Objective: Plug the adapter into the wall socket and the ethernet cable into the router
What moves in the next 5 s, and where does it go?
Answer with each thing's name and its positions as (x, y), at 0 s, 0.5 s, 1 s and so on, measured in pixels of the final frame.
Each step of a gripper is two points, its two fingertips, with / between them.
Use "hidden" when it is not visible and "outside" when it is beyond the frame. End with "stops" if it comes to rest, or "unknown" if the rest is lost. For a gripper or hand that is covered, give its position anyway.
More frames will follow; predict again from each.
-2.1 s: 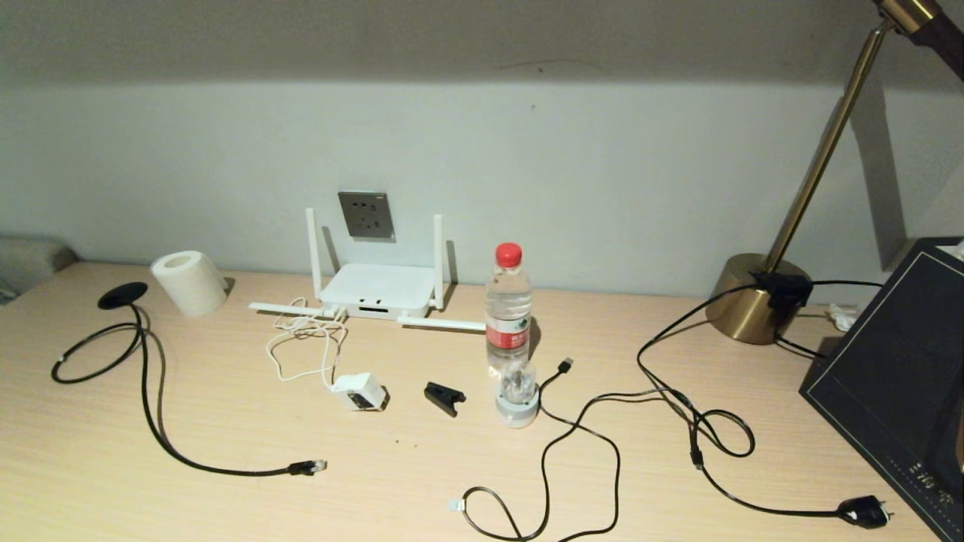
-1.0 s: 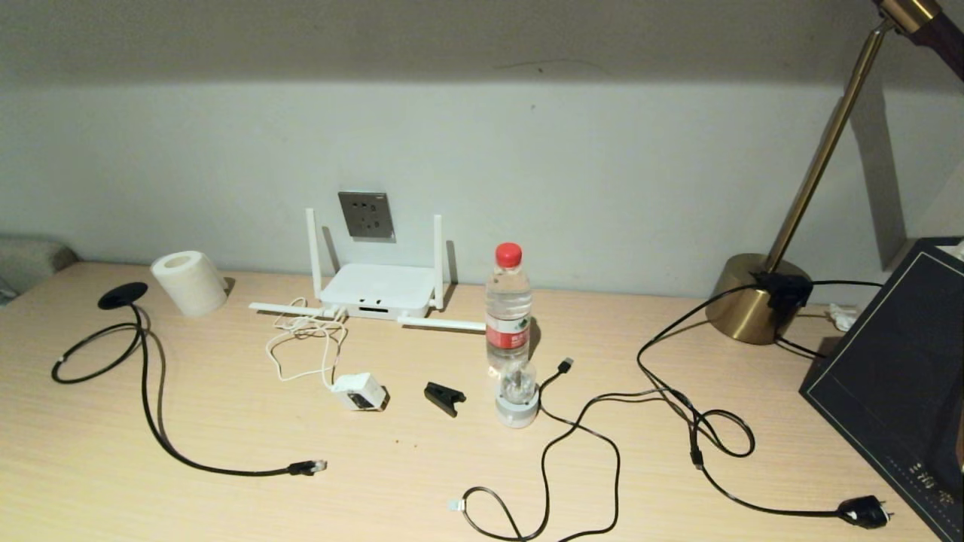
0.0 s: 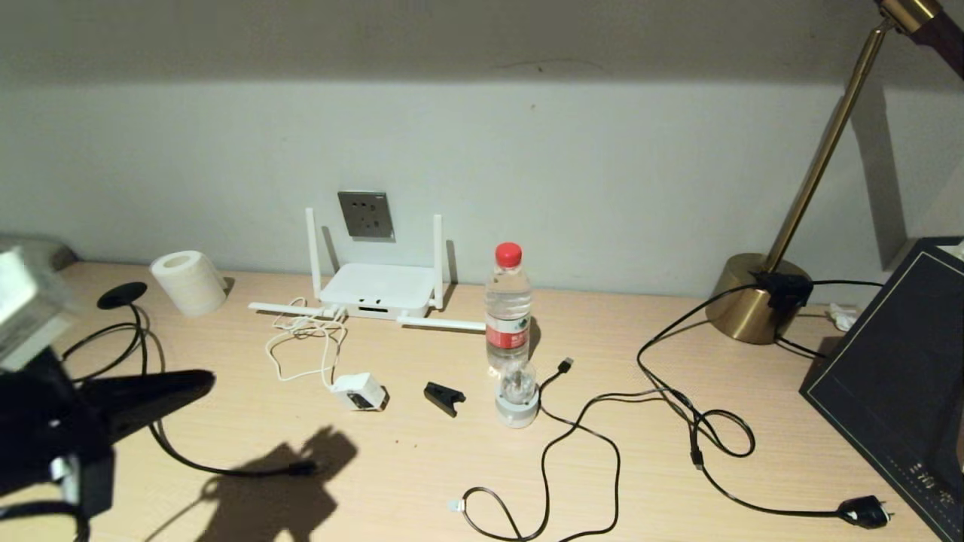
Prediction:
robot's left gripper: (208, 369)/(210, 370) (300, 341)/(300, 343) (318, 376)/(317, 378) (352, 346)/(329, 388) (364, 350)/(338, 408) (369, 351)/(343, 415) (373, 353)/(347, 417) (376, 349)/(355, 412) (378, 350)/(358, 413) stops

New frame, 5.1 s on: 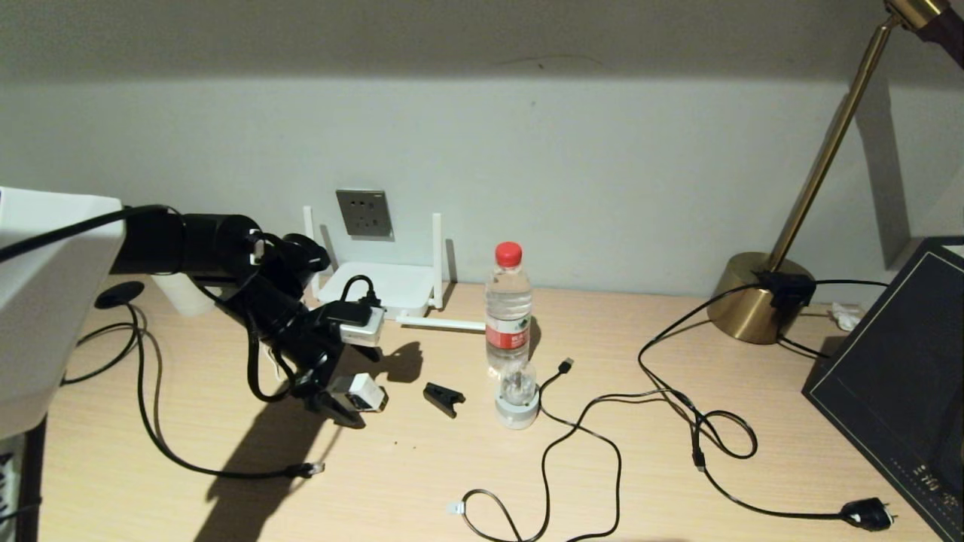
white power adapter: (361, 393) (362, 392) (363, 390) (356, 398) (289, 332) (244, 279) (280, 246) (320, 223) (331, 220) (337, 222) (341, 223)
robot's left gripper: (384, 355)/(365, 417) (382, 356)/(364, 418) (376, 378)/(370, 398) (367, 391)/(362, 409) (305, 321)/(306, 341) (229, 275)/(242, 285) (282, 251)/(296, 256) (327, 215)/(342, 219) (337, 216)/(351, 219) (345, 219)/(359, 223) (346, 220)/(359, 223)

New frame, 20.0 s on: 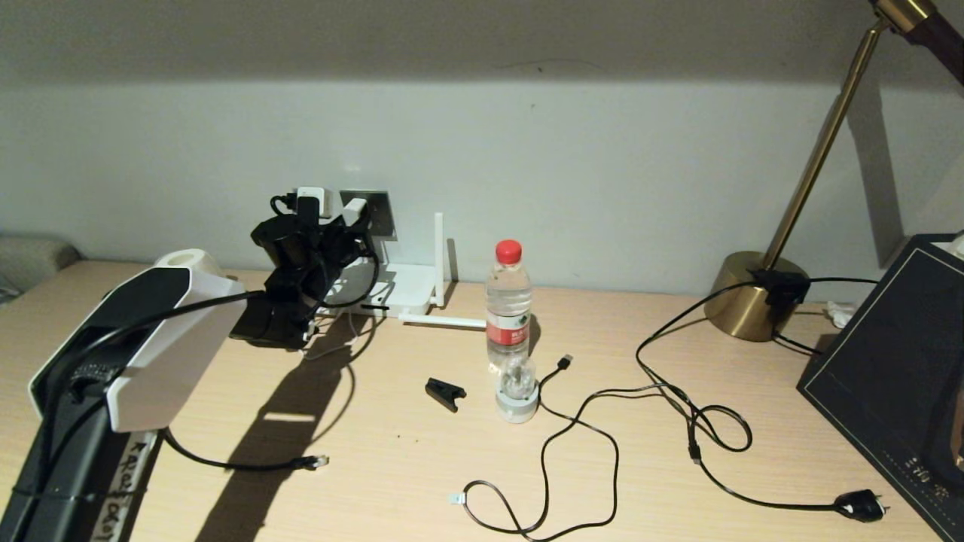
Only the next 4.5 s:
robot's left gripper: (345, 210)/(359, 211) (350, 209)/(363, 210) (355, 208)/(369, 209) (361, 209)/(375, 209) (361, 209)/(375, 209) (358, 208)/(379, 209) (348, 205)/(385, 207) (335, 216)/(383, 218) (313, 190)/(371, 194) (254, 188)/(312, 192)

